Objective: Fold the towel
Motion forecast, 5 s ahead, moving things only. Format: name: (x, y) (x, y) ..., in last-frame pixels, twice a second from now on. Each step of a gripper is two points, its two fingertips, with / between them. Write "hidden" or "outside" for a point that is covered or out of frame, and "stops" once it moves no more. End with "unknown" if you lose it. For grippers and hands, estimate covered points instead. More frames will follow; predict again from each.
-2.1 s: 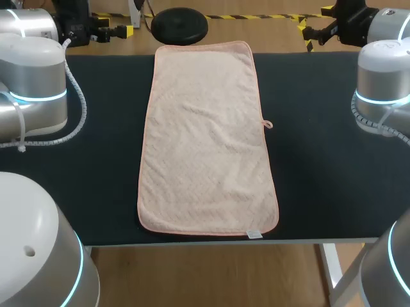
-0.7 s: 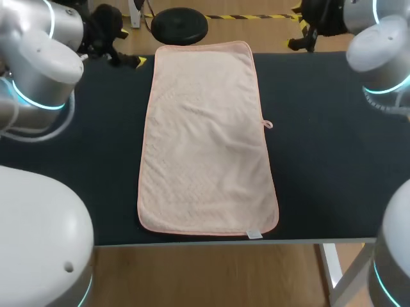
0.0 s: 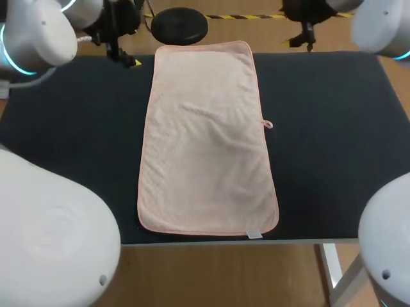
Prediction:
robot's left gripper: (135, 34)/(139, 62) (150, 42)/(149, 69) (154, 54)/(152, 80) (161, 70)/(160, 94) (163, 88)/(161, 112) (161, 97)/(159, 119) (162, 98)/(159, 120) (163, 103)/(161, 124) (163, 102)/(161, 123) (163, 103)/(161, 122) (162, 113)/(161, 116)
robot's right gripper: (284, 45)/(280, 15) (269, 53)/(268, 25) (260, 73)/(259, 48) (256, 87)/(253, 65) (255, 109)/(250, 87) (255, 116)/(251, 95) (253, 121)/(250, 100) (253, 125)/(249, 104) (253, 128)/(250, 108) (254, 129)/(251, 109) (253, 126)/(252, 115)

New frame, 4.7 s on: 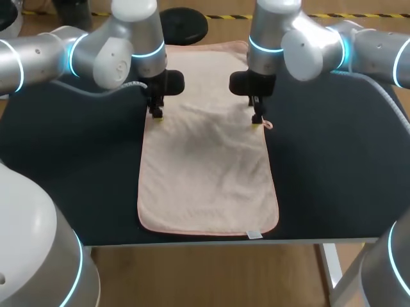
pink towel: (206, 145) (206, 143) (206, 141) (207, 132) (209, 113) (213, 73) (212, 45) (207, 37) (203, 35) (201, 38) (201, 46)
robot's left gripper: (163, 107)/(162, 120) (162, 114)/(162, 114) (161, 107)/(161, 108) (154, 87)/(154, 87) (152, 47)/(152, 48) (149, 7)/(149, 8) outside outside outside outside outside
robot's right gripper: (254, 129)/(251, 110) (253, 122)/(252, 117) (252, 111)/(252, 111) (259, 88)/(259, 88) (263, 49)/(263, 48) (267, 5)/(267, 5) outside outside outside outside outside

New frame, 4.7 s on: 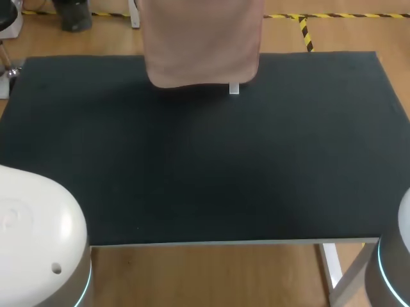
pink towel: (201, 39) (201, 51) (202, 63) (202, 75) (203, 91) (206, 109) stops
robot's left gripper: outside outside (146, 18)/(146, 18) (145, 38)/(145, 38) (148, 64)/(148, 64) (156, 83)/(156, 84) (160, 84)/(160, 84) (162, 83)/(162, 83) (162, 86)/(162, 86) (161, 85)/(161, 87) (155, 73)/(155, 92)
robot's right gripper: outside outside (263, 21)/(263, 20) (261, 43)/(261, 42) (261, 64)/(261, 64) (261, 82)/(261, 82) (256, 82)/(256, 81) (254, 80)/(254, 79) (254, 82)/(254, 82) (253, 85)/(253, 83) (254, 85)/(255, 67)

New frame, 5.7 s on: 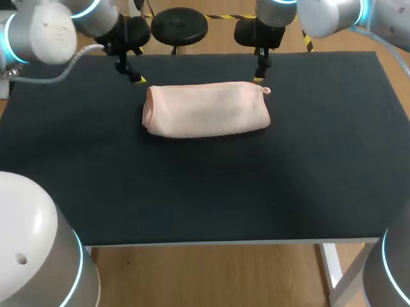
robot's left gripper: (143, 56)/(145, 81) (130, 58)/(133, 80) (120, 64)/(122, 87) stops
robot's right gripper: (256, 81)/(256, 59) (256, 85)/(256, 63) (257, 86)/(257, 64) (256, 86)/(253, 63) (256, 86)/(253, 62) (266, 67)/(273, 49) (266, 78)/(279, 70) (265, 89)/(280, 92) (265, 89)/(275, 104) (262, 92)/(272, 110) (258, 91)/(270, 108)

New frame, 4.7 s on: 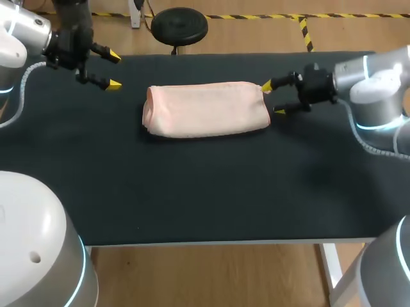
pink towel: (206, 110) (206, 110) (206, 110) (206, 110) (206, 110) (206, 110) (205, 108) (201, 105) (194, 103) (187, 103) (181, 105)
robot's right gripper: (261, 91)/(271, 110) (257, 89)/(269, 106) (253, 91)/(265, 108) (248, 93)/(260, 109) (243, 94)/(254, 111) (247, 99)/(255, 108) (248, 96)/(249, 97) (236, 83)/(237, 83) (218, 71)/(219, 71) (197, 79)/(198, 80) (178, 90)/(179, 90)

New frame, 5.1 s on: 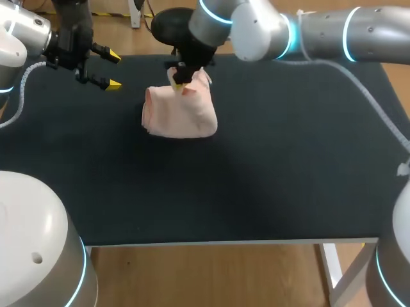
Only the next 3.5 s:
pink towel: (181, 106) (177, 106) (176, 107) (176, 107) (176, 106) (175, 106) (174, 107) (172, 107)
robot's right gripper: (176, 90)/(177, 90) (164, 97)/(165, 97) (159, 99)/(160, 99) (153, 95)/(167, 94) (163, 88)/(180, 90) (176, 104)/(183, 105) (169, 121)/(169, 121) (165, 130)/(166, 130)

